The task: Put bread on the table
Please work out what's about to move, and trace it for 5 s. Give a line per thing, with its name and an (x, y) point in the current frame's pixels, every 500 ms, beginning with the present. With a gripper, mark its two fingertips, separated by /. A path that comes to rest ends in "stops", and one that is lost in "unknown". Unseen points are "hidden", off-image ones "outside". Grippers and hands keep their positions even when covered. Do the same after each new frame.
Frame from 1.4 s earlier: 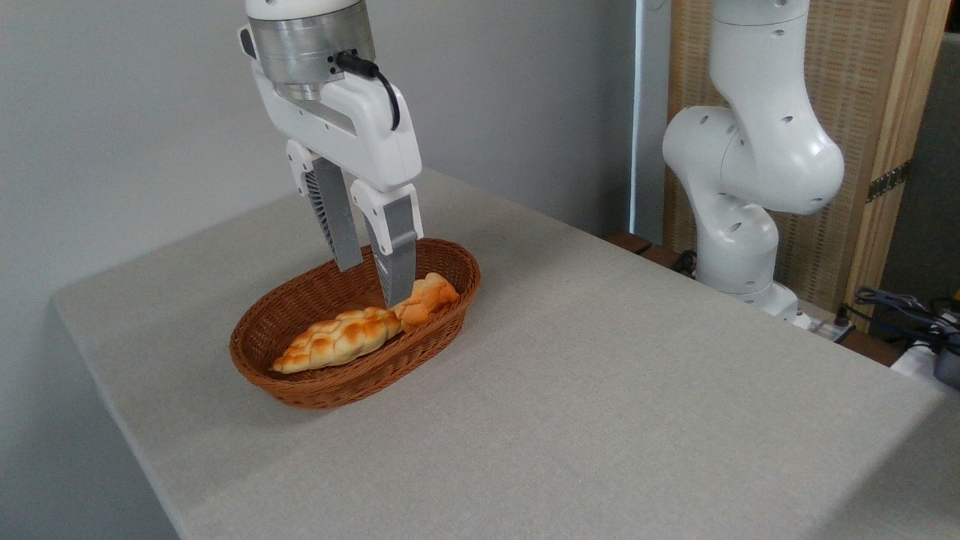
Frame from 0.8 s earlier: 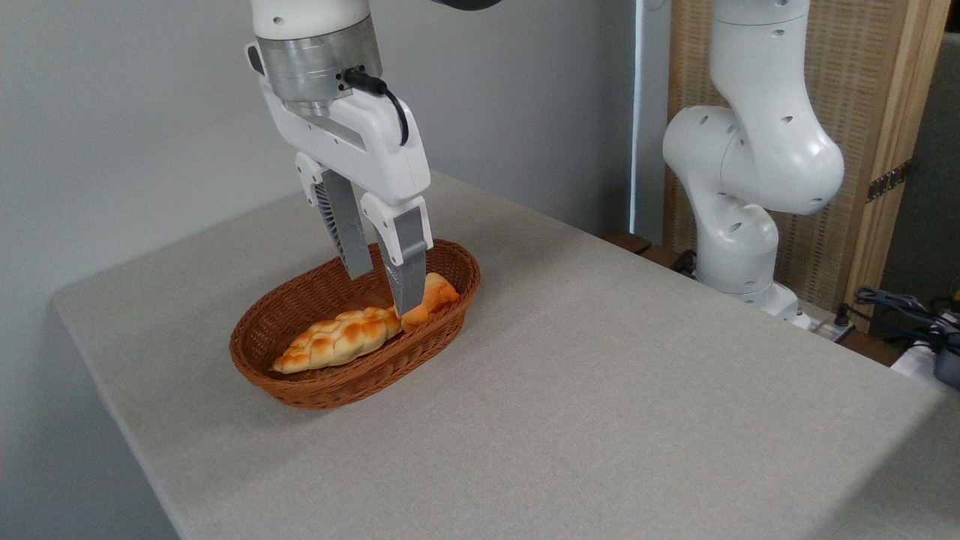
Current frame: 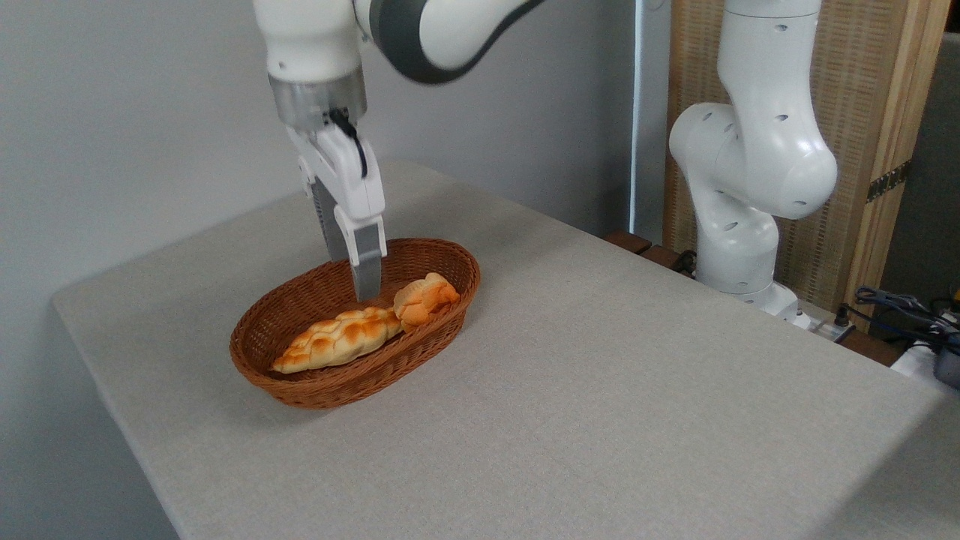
long braided bread: (341, 339) (341, 339) (339, 341) (338, 342) (341, 321) (345, 307) (390, 336) (405, 359) (432, 395) (460, 431) (483, 473)
round orange bun: (426, 303) (426, 303) (426, 303) (425, 303) (429, 300) (447, 283) (483, 363) stops
robot gripper: (369, 299)/(341, 266) (367, 337)/(341, 303) (369, 365)/(342, 328) (363, 361)/(348, 339) (367, 334)/(353, 314) (372, 320)/(357, 300) (418, 348)/(399, 327) (437, 372)/(417, 349) (450, 395)/(423, 362) (463, 417)/(430, 375) (473, 434)/(434, 385)

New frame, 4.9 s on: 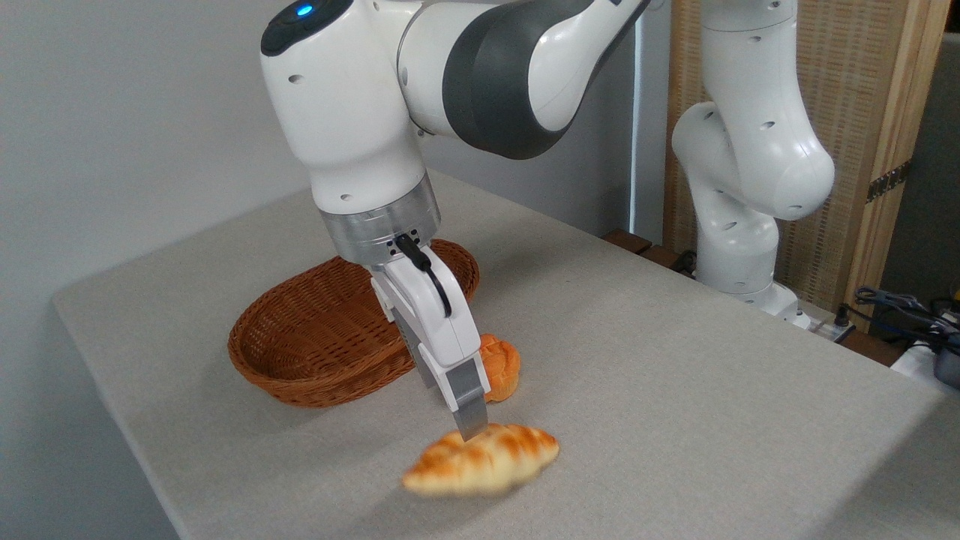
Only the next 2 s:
long braided bread: (482, 461) (485, 487) stops
robot gripper: (474, 435)/(435, 386) (429, 386)/(387, 340) (389, 321)/(345, 282) (390, 301)/(345, 264) (402, 305)/(354, 267)

